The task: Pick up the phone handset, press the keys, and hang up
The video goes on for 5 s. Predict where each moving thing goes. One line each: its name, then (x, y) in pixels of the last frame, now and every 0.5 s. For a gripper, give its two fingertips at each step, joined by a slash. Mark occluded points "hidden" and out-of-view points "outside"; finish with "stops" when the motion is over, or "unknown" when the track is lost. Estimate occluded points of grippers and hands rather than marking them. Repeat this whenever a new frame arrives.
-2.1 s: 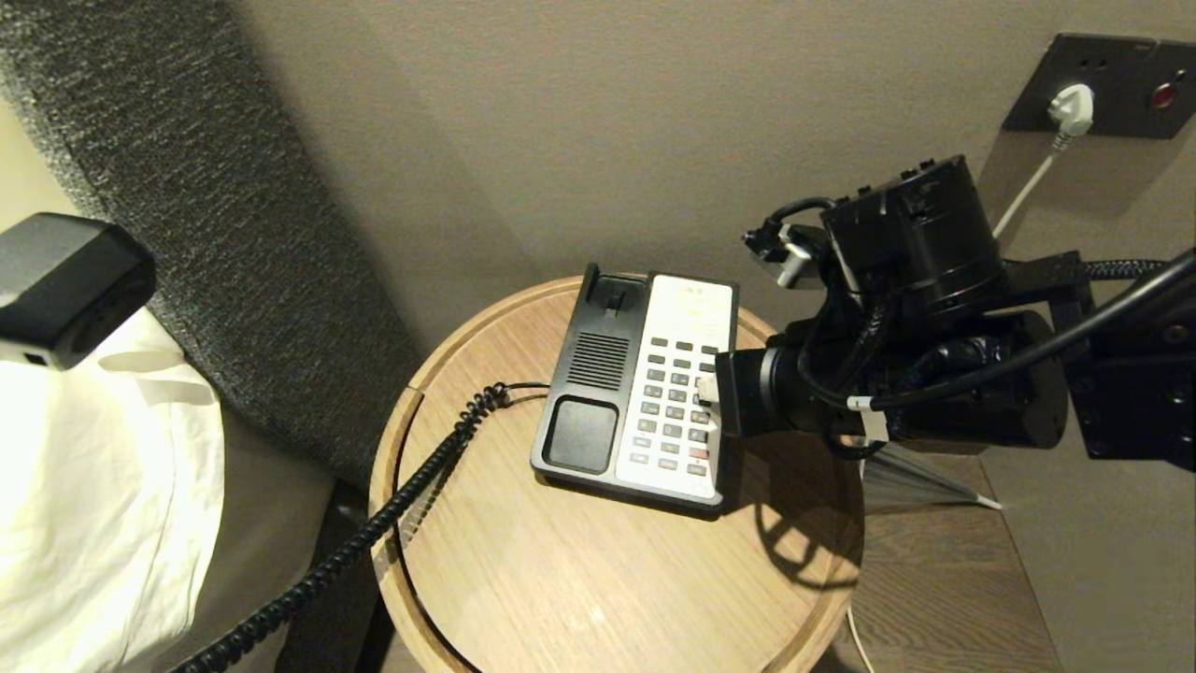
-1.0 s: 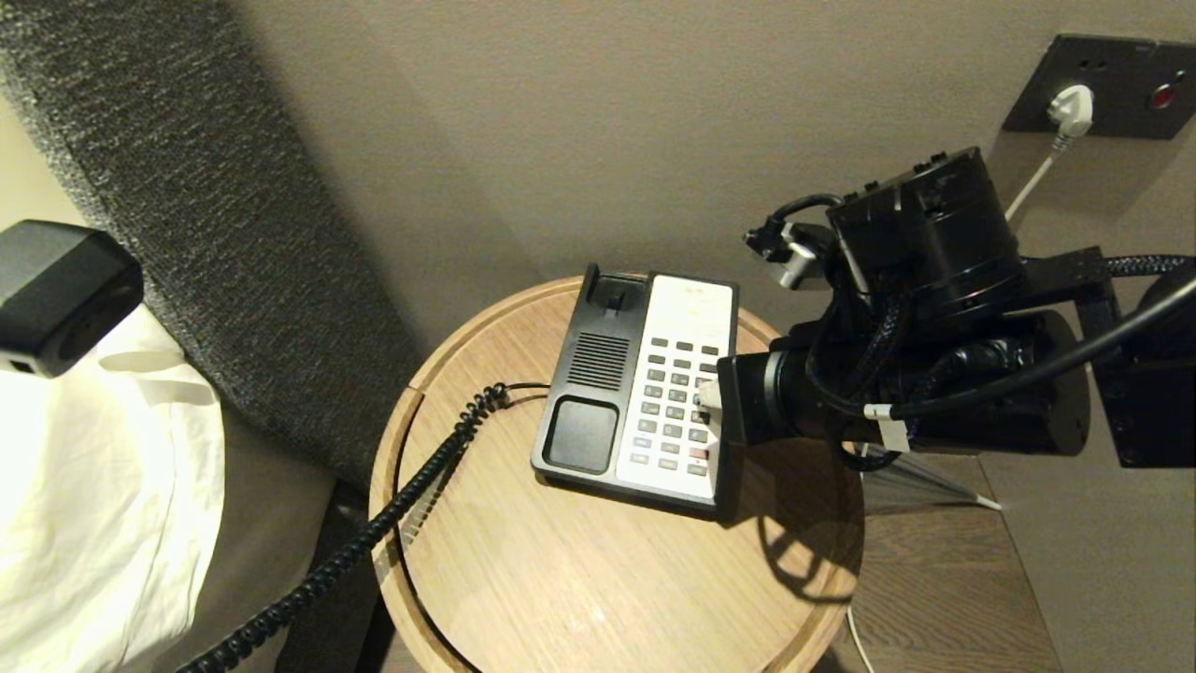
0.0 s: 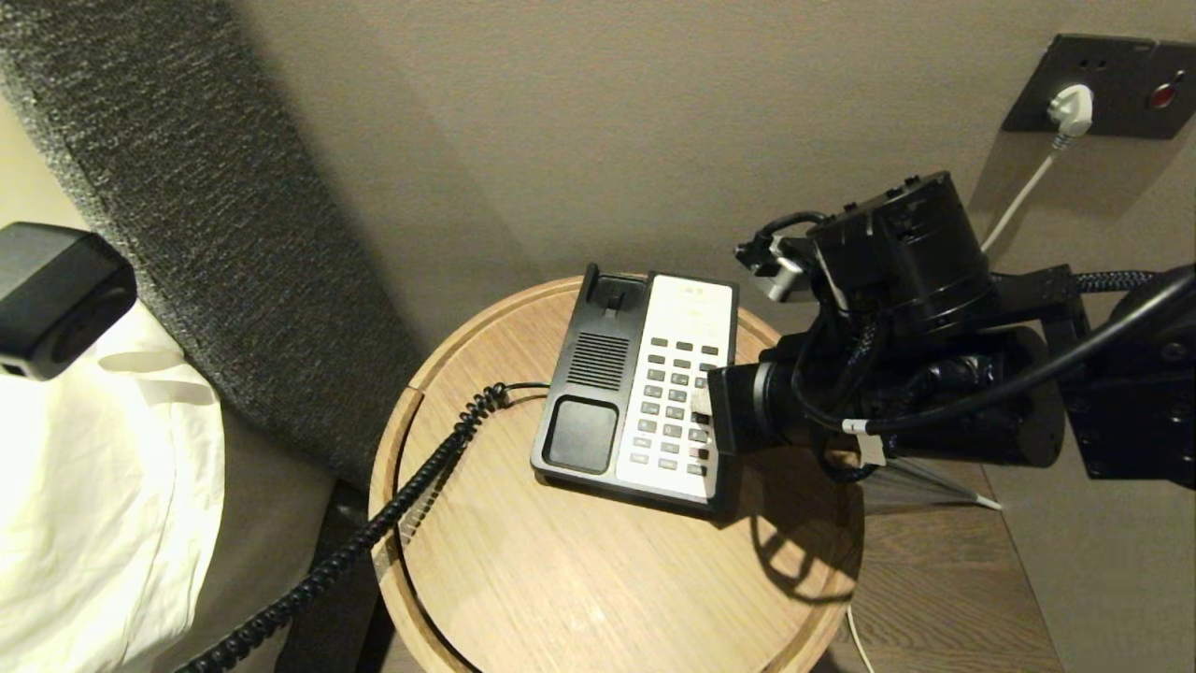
robot's right gripper: (702, 403)/(704, 403) (709, 404)/(711, 403) (705, 413)/(708, 412) (705, 422)/(707, 421) (707, 436)/(709, 436) (696, 460)/(698, 459) (696, 462)/(698, 461) (694, 468)/(697, 467) (696, 467)/(698, 466) (699, 462)/(701, 461) (704, 456)/(706, 456)

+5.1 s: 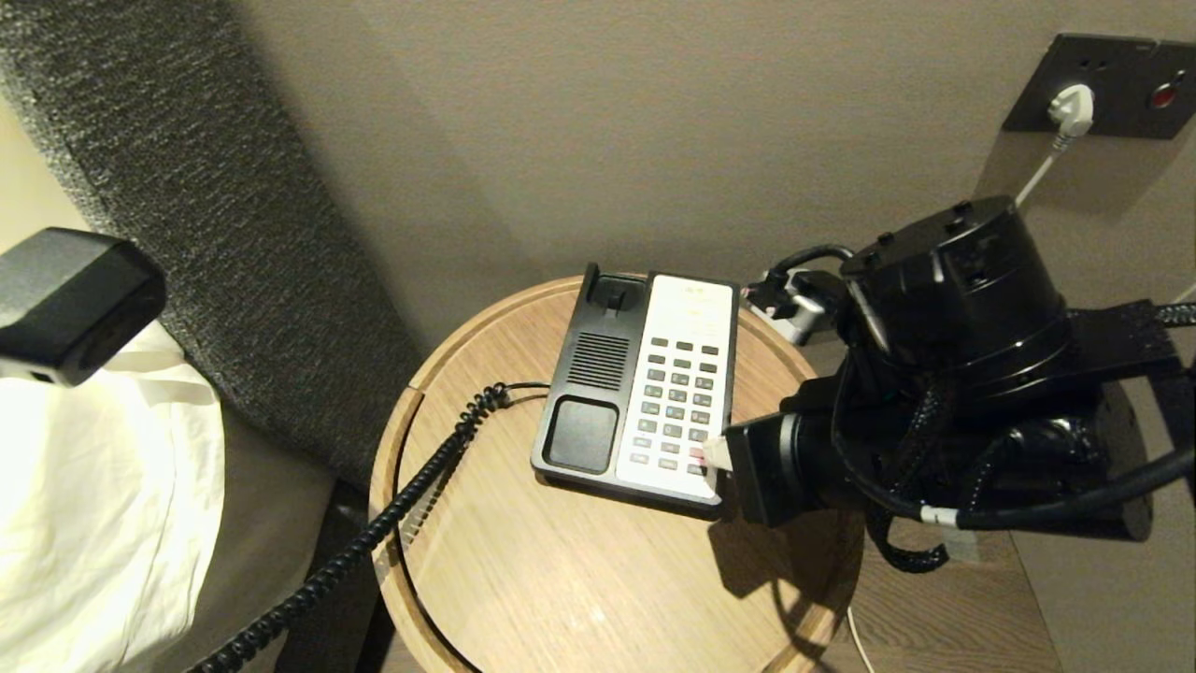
black phone handset: (47, 320) (269, 333) (492, 346) (582, 353) (583, 355) (585, 355) (594, 361) stops
robot's left gripper: outside (166, 422)/(181, 422) (499, 314)/(550, 311) (563, 335)/(608, 338) (548, 336)/(591, 339) (553, 343)/(595, 347) (577, 361)/(621, 367) (562, 372)/(623, 381) (542, 331)/(643, 340) (464, 301)/(529, 298) (299, 311)/(304, 311)
robot's right gripper: (710, 449)/(712, 448) (781, 386)/(783, 386) (861, 337)/(863, 337) (894, 335)/(896, 335) (896, 346)/(898, 346) (905, 356)/(908, 356) (918, 369)/(920, 369) (922, 367)/(925, 367) (928, 381)/(930, 381) (888, 408)/(890, 408) (803, 414)/(805, 413)

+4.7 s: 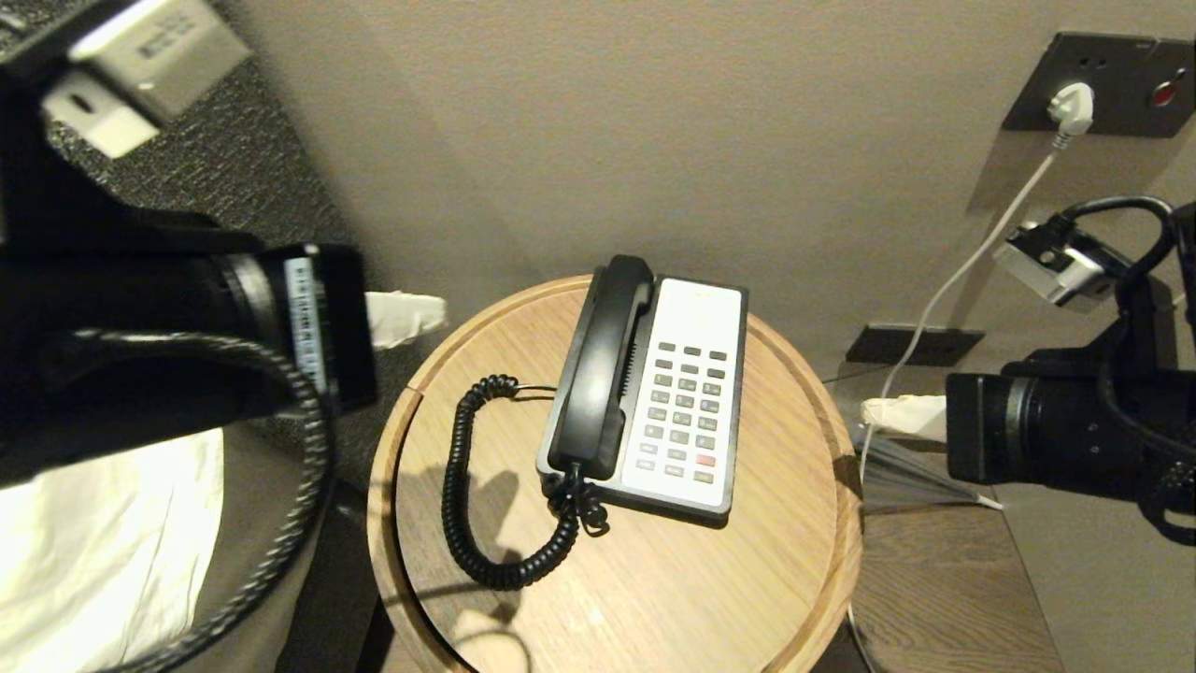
robot's left gripper: (430, 306)/(437, 306) (249, 307)/(254, 306) (175, 330)/(179, 329) (158, 331)/(161, 330) (150, 329)/(154, 328) (141, 325)/(144, 323) (137, 346)/(141, 344) (132, 360)/(135, 359) (128, 360)/(131, 359) (118, 370)/(121, 369) (130, 454)/(134, 453)
robot's right gripper: (865, 409)/(867, 409) (778, 434)/(780, 434) (739, 474)/(741, 474) (718, 468)/(720, 467) (711, 474)/(714, 474) (710, 479)/(712, 478) (712, 471)/(714, 470) (714, 466)/(716, 465) (710, 473)/(712, 472) (711, 473)/(714, 473) (733, 446)/(735, 445)

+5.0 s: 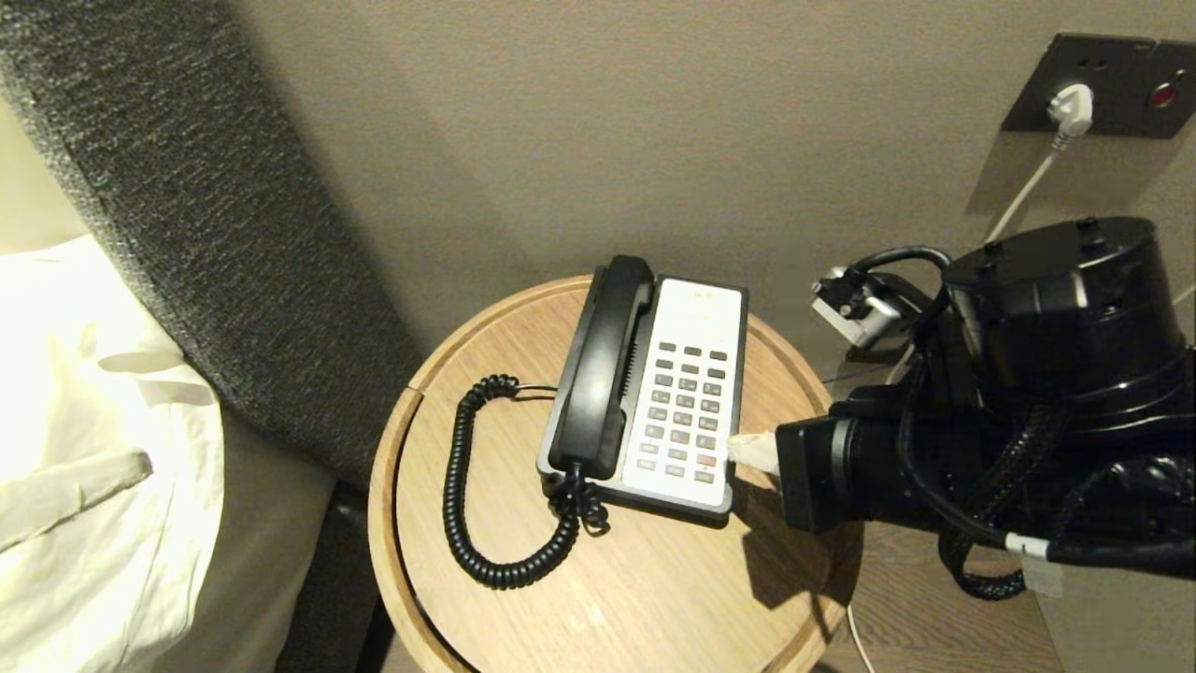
robot's left gripper: (130, 454)/(134, 453) outside outside outside outside outside stops
robot's right gripper: (733, 446)/(735, 445) (762, 416)/(764, 416) (787, 393)/(790, 393) (803, 380)/(805, 380) (815, 376)/(817, 376) (829, 375)/(831, 375) (877, 380)/(879, 380) (933, 396)/(935, 397) (1015, 404)/(1017, 404) (1061, 439)/(1064, 440) (1194, 443)/outside

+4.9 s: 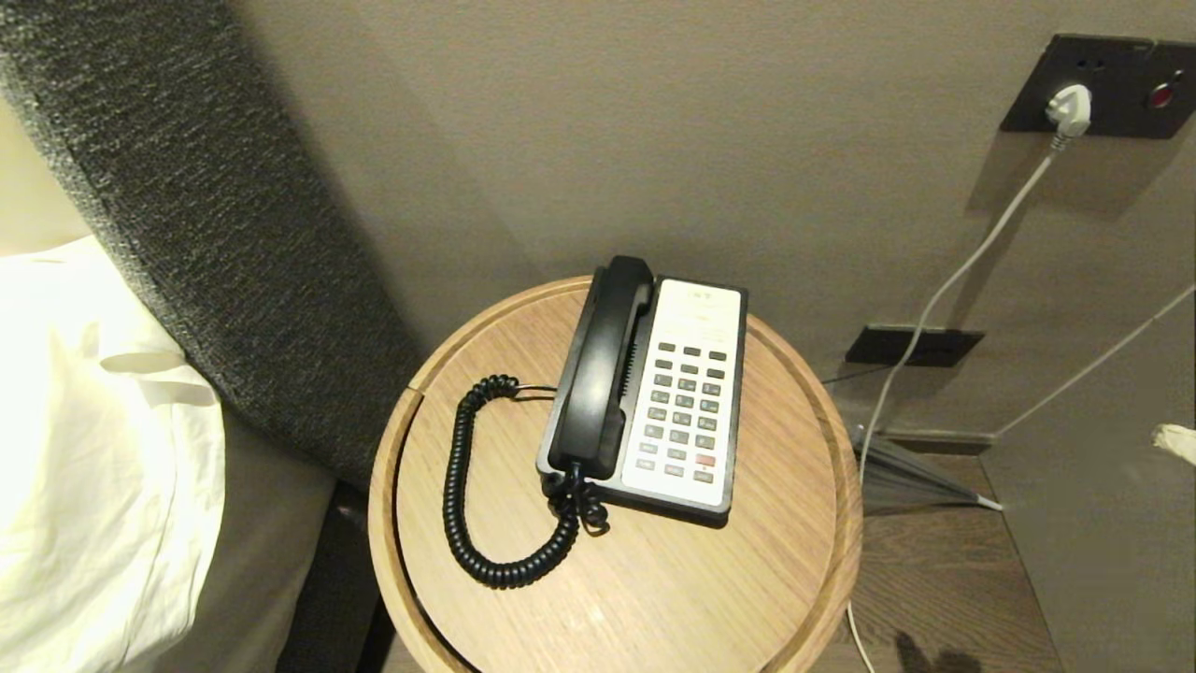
robot's right gripper: (1166, 436)/(1169, 437) outside outside outside stops

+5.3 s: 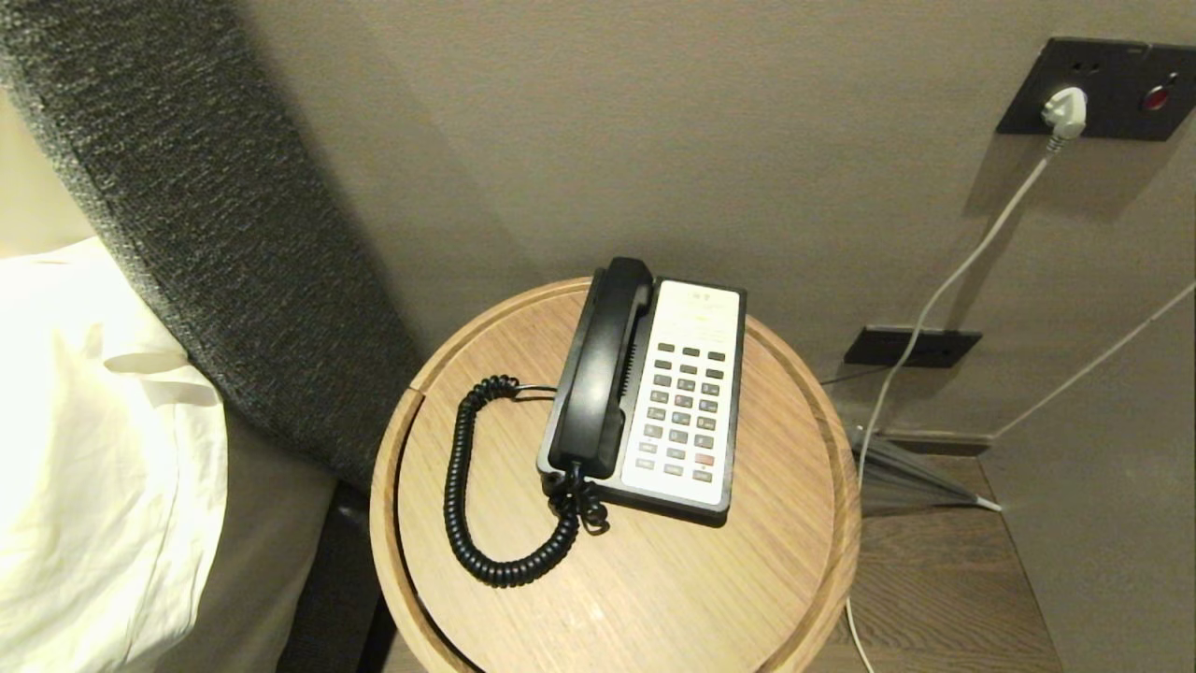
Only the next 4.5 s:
black phone handset: (602, 366) (602, 366) (602, 372) (602, 382) (602, 394) (602, 408) (602, 417) stops
telephone base with white keypad: (645, 394) (645, 394) (642, 400) (640, 407) (637, 418) (635, 430) (634, 439) stops

